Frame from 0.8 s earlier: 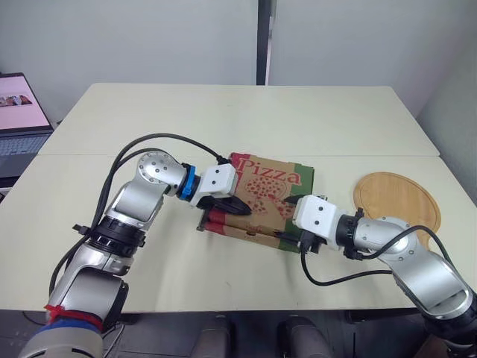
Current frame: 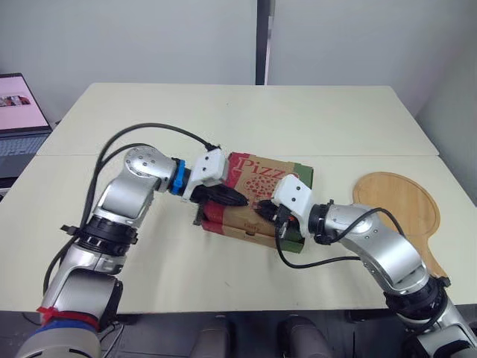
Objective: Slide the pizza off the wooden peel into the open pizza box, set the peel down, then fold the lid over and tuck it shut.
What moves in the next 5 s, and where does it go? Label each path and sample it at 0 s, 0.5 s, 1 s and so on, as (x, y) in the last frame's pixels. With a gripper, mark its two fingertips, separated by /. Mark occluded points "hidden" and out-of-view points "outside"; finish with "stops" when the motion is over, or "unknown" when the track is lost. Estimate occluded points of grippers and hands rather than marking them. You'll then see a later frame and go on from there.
cardboard pizza box: (260, 201) (260, 201) (260, 201) (264, 201) (269, 202) (272, 202) (273, 203) (275, 204) (280, 204) (285, 205) (285, 205)
left gripper: (248, 201)/(247, 204) (192, 195)/(191, 198) (206, 197)/(205, 201) (212, 197)/(210, 200) (214, 200)/(212, 203) (218, 200)/(216, 204) (222, 200)/(220, 203) (223, 201)/(222, 205) (225, 200)/(223, 203) (226, 200)/(224, 202) (231, 204)/(229, 207)
right gripper: (257, 204)/(254, 210) (247, 205)/(246, 208) (245, 207)/(244, 210) (243, 206)/(243, 209) stops

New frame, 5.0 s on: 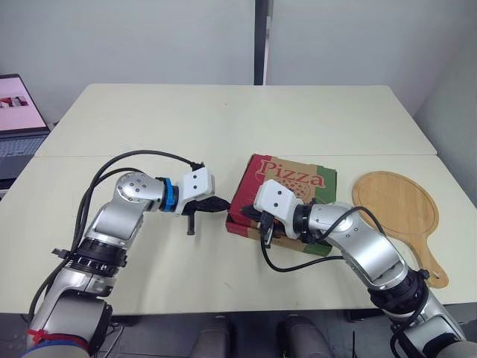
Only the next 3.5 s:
left gripper: (231, 204)/(229, 207) (234, 206)/(231, 209) (217, 204)/(215, 207) (218, 202)/(218, 204) (219, 208)/(218, 210) (227, 213)/(227, 215) (228, 224)/(227, 227) (228, 233)/(227, 236)
right gripper: (241, 209)/(240, 212) (240, 209)/(239, 212) (243, 216)/(242, 219) (251, 217)/(250, 220) (278, 216)/(277, 219) (346, 187)/(346, 190) (334, 192)/(334, 195) (324, 195)/(324, 199)

